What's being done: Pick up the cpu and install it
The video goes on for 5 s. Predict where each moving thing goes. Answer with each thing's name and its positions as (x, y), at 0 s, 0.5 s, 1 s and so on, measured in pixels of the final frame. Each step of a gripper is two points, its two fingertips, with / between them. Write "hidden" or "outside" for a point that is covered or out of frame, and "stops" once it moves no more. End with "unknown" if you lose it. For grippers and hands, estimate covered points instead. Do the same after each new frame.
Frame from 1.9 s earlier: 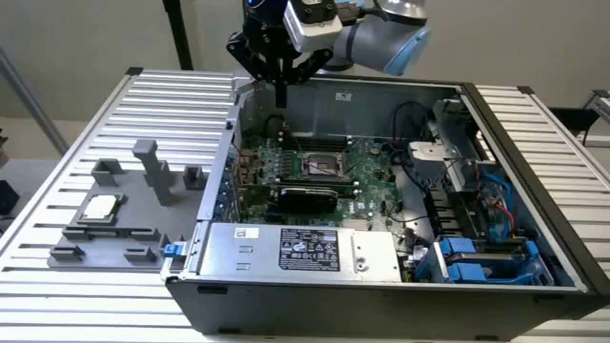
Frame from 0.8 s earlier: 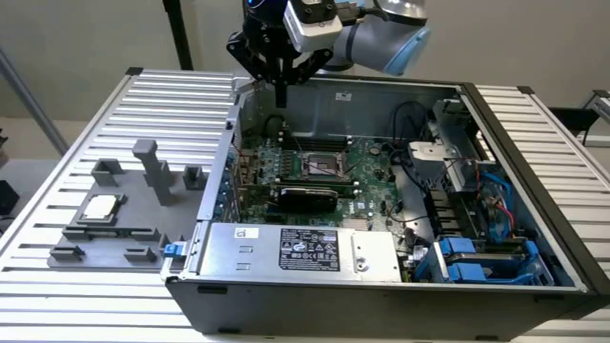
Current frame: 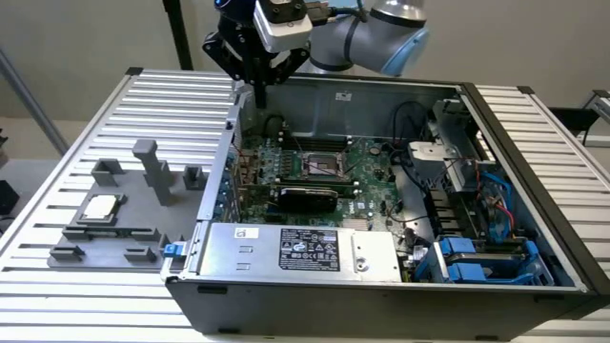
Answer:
gripper: (264, 107)/(264, 107) (248, 107)/(247, 107) (231, 107)/(230, 107) (214, 107)/(214, 107) (197, 107)/(197, 107) (180, 107)/(180, 107) (163, 107)/(163, 107) (146, 108)/(146, 108) (130, 109)/(129, 109) (114, 111)/(113, 111) (98, 114)/(98, 114)

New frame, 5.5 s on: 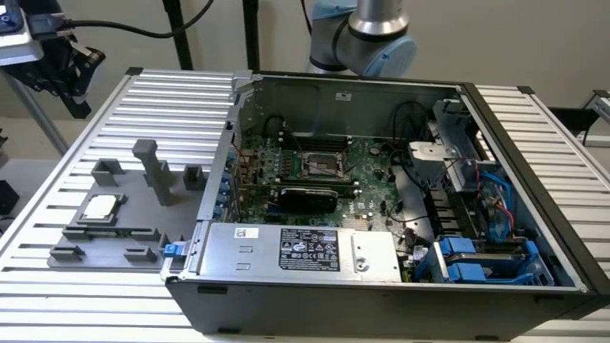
gripper: (83, 118)/(83, 118) (68, 121)/(67, 121) (54, 125)/(53, 125) (49, 127)/(49, 127) (49, 127)/(49, 127) (49, 127)/(49, 127) (52, 127)/(46, 127) (59, 127)/(38, 126) (66, 126)/(29, 124) (70, 127)/(24, 124) (77, 133)/(26, 130)

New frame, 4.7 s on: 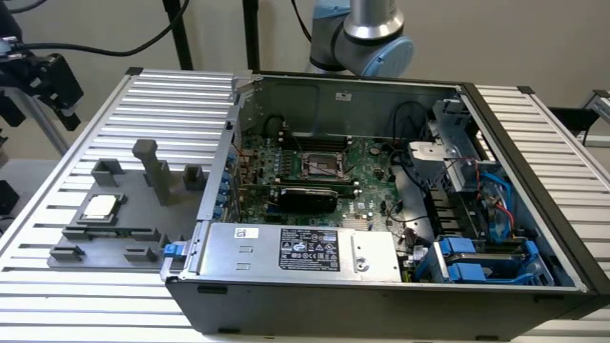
gripper: (73, 129)/(23, 125) (78, 137)/(28, 133) (80, 146)/(30, 143) (84, 152)/(34, 149) (88, 157)/(39, 153) (92, 161)/(44, 158) (95, 165)/(47, 162) (98, 170)/(51, 166) (101, 174)/(55, 171) (104, 178)/(59, 175) (107, 182)/(62, 179)

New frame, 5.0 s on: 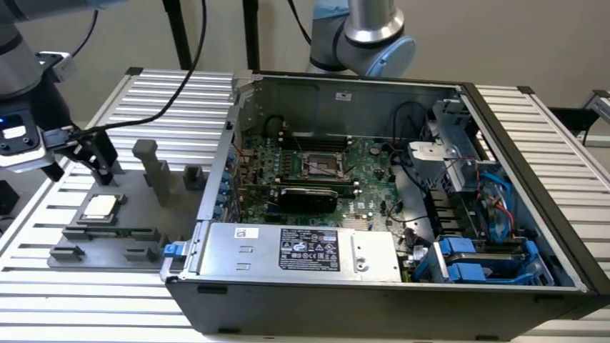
gripper: (107, 182)/(62, 179) (110, 187)/(65, 184) (112, 191)/(68, 188) (114, 195)/(71, 192) (116, 198)/(73, 195) (118, 201)/(76, 198) (119, 204)/(78, 201) (120, 206)/(79, 203) (122, 208)/(81, 206) stops

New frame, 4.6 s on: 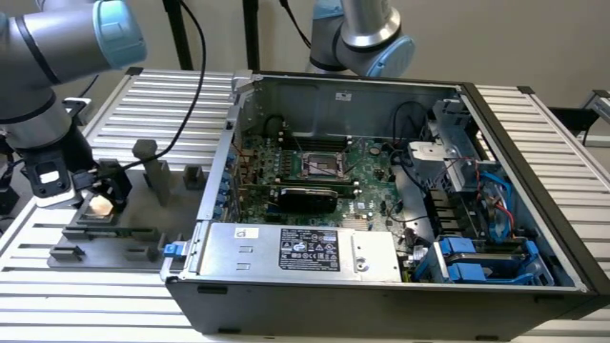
silver square CPU: (100, 206) (100, 206) (100, 206) (100, 206) (100, 206) (100, 206) (99, 205) (96, 202) (91, 194) (86, 186) (81, 177)
gripper: (122, 209)/(82, 206) (121, 210)/(85, 207) (121, 210)/(85, 207) (120, 210)/(85, 207) (119, 210)/(88, 208) (118, 211)/(90, 209) (117, 211)/(91, 209) (115, 207)/(89, 206) (110, 200)/(83, 198) (105, 192)/(78, 190) (102, 183)/(74, 181)

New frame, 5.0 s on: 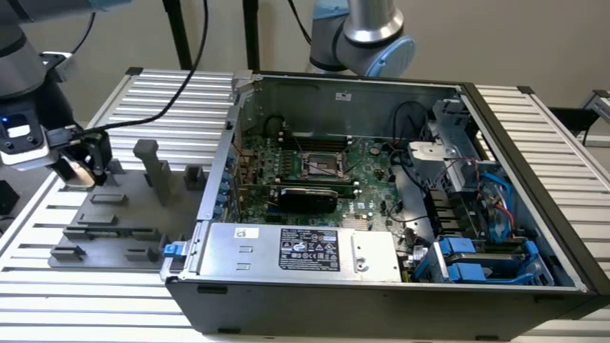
silver square CPU: (81, 177) (79, 168) (78, 158) (80, 147) (84, 135) (89, 123) (98, 114) (115, 111) (132, 108) (148, 105) (167, 105)
gripper: (102, 183)/(74, 181) (100, 174)/(71, 171) (99, 164)/(69, 161) (99, 153)/(67, 150) (102, 141)/(69, 139) (110, 129)/(76, 127) (121, 118)/(86, 115) (137, 114)/(101, 112) (154, 112)/(118, 110) (172, 111)/(136, 109) (189, 112)/(154, 109)

